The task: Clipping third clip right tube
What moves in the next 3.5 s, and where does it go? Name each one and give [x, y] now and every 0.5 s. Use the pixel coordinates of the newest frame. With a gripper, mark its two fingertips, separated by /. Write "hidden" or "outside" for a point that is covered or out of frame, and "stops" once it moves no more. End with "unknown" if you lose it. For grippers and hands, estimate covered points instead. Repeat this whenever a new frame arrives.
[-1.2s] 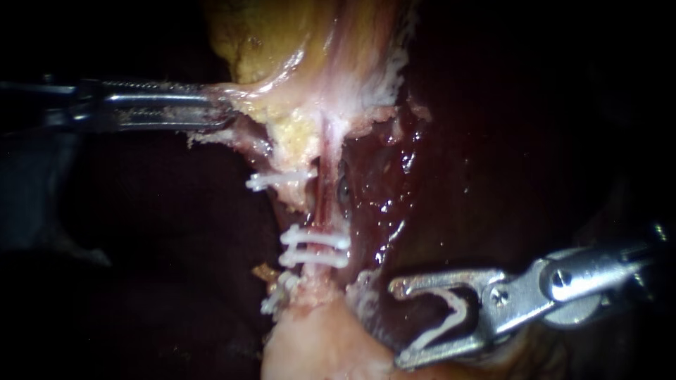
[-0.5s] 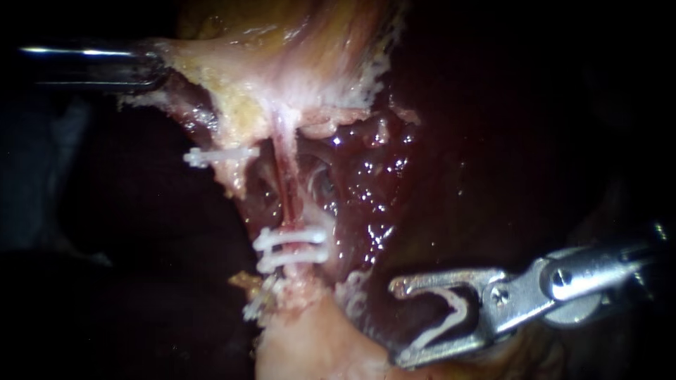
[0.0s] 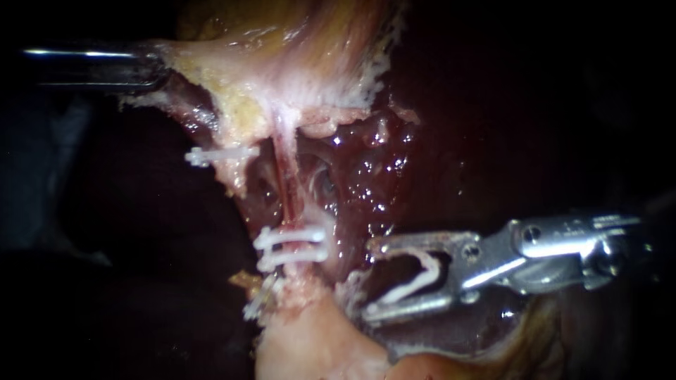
white surgical clip: [411, 272] [370, 202] [323, 184] [304, 182] [297, 180] [295, 181] [289, 178] [283, 172]
right gripper: [369, 246]/[363, 316] [333, 182]/[318, 242] [299, 168]/[270, 217] [265, 165]/[252, 215] [250, 164]/[244, 216] [238, 164]/[239, 218] [230, 170]/[233, 205] [226, 173]/[227, 186]

